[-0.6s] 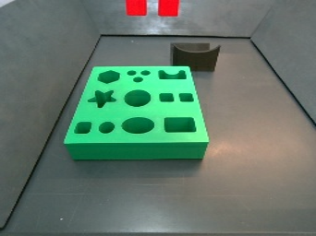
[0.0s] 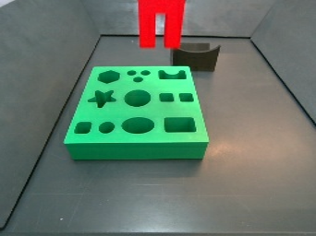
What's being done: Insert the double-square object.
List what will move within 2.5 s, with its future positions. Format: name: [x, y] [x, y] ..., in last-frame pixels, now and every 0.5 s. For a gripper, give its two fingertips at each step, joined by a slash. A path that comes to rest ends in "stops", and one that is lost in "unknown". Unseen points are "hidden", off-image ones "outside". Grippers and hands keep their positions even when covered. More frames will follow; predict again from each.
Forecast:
red double-square peg: [161, 20] [163, 44] [166, 65] [180, 71] [182, 80] [183, 89]
robot gripper: outside [140, 43]/[186, 44] [144, 63]/[188, 65] [159, 69]/[202, 70] [161, 79]/[203, 80] [163, 89]/[204, 89]

